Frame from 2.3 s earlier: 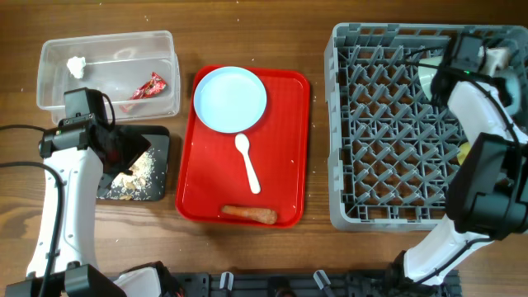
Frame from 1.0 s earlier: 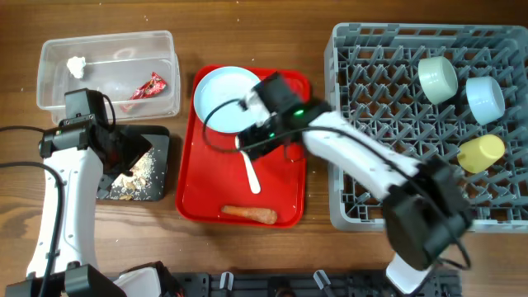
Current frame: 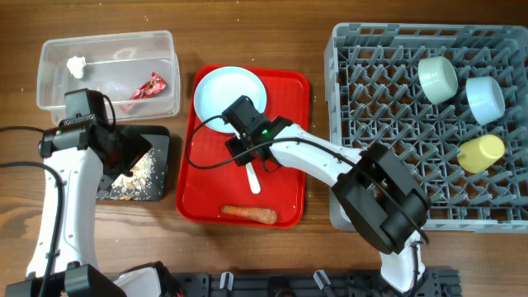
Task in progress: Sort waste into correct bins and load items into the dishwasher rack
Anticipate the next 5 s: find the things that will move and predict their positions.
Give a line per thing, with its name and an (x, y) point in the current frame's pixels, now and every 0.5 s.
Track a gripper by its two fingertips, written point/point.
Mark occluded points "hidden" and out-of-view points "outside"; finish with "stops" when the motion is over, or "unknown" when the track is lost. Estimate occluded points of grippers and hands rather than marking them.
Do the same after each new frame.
white plastic spoon: (248, 163) (248, 163) (253, 165) (292, 155) (364, 128) (347, 137) stops
light blue plate: (230, 100) (230, 100) (230, 100) (230, 100) (230, 100) (230, 100) (230, 100) (234, 104) (241, 110) (260, 127) (262, 129)
robot's left gripper: (111, 183)/(141, 151) (111, 184)/(141, 152) (111, 185)/(141, 153) (111, 185)/(141, 153) (113, 184)/(143, 152) (128, 159)/(158, 132) (205, 102)/(246, 97) (233, 98)/(253, 98) (252, 125)/(261, 125) (274, 149)/(280, 149) (148, 128)/(177, 113)
robot's right gripper: (234, 151)/(253, 139) (235, 148)/(253, 140) (243, 146)/(248, 145) (267, 142)/(268, 142) (359, 97)/(361, 97) (343, 102)/(372, 101) (349, 103)/(393, 98) (349, 105)/(393, 100) (349, 105)/(393, 101) (349, 103)/(393, 98) (289, 97)/(323, 84)

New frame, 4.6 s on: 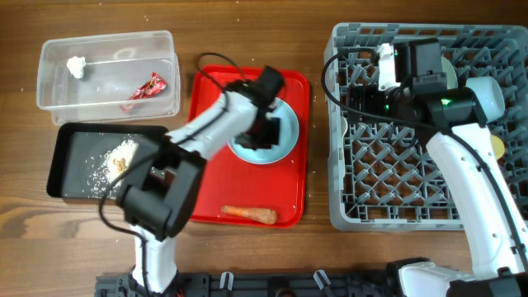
light blue plate: (262, 130) (262, 129) (258, 132) (284, 102) (347, 52) (389, 59) (410, 64) (400, 69) (399, 75) (406, 77) (408, 78)
robot's left gripper: (263, 146)/(268, 146) (141, 131)/(170, 115) (136, 133)/(164, 116) (136, 134)/(165, 116) (136, 134)/(164, 117) (136, 134)/(165, 117) (136, 134)/(165, 117) (136, 134)/(165, 117) (143, 135)/(176, 117) (195, 176)/(234, 157) (252, 215)/(284, 190)
robot's right gripper: (349, 100)/(393, 95) (281, 107)/(313, 94) (280, 131)/(294, 128) (298, 104)/(298, 104) (450, 48)/(451, 48) (435, 66)/(435, 66) (457, 64)/(457, 64) (421, 64)/(422, 64) (371, 97)/(417, 93) (346, 118)/(391, 111) (343, 119)/(387, 111)

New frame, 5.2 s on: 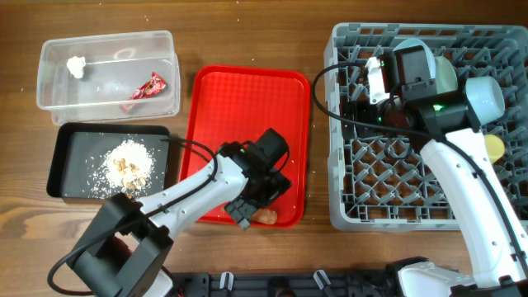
carrot: (249, 214) (255, 204) (261, 195) (232, 171) (123, 158) (99, 164) (101, 173) (101, 174) hidden hidden hidden
robot's left gripper: (252, 222)/(282, 195) (251, 210)/(275, 185) (259, 198)/(268, 189) (243, 179)/(246, 176) (108, 149)/(110, 144) (99, 175)/(101, 170) (85, 151)/(91, 132) (173, 142)/(198, 133) (151, 164)/(194, 153) (123, 169)/(169, 159) (125, 179)/(171, 169)
robot's right gripper: (343, 119)/(387, 111) (343, 118)/(387, 111) (343, 118)/(387, 111) (343, 118)/(387, 111) (343, 118)/(387, 110) (343, 118)/(387, 111) (341, 109)/(385, 102) (323, 98)/(363, 99) (337, 145)/(378, 146) (368, 145)/(415, 144) (359, 142)/(404, 143)

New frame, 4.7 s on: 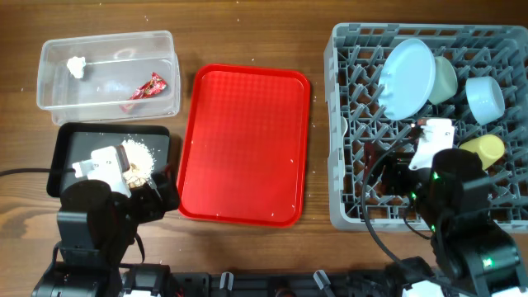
robot's left gripper: (124, 176)/(171, 165) (125, 179)/(171, 169) (125, 180)/(171, 169) (125, 180)/(171, 169) (125, 180)/(171, 169) (125, 180)/(171, 169) (125, 180)/(171, 169) (123, 188)/(167, 177) (129, 156)/(171, 152) (143, 156)/(187, 159) (143, 156)/(187, 159)
robot's right gripper: (367, 144)/(414, 144) (363, 143)/(409, 143) (385, 157)/(436, 152) (383, 146)/(435, 141) (372, 154)/(419, 148) stops

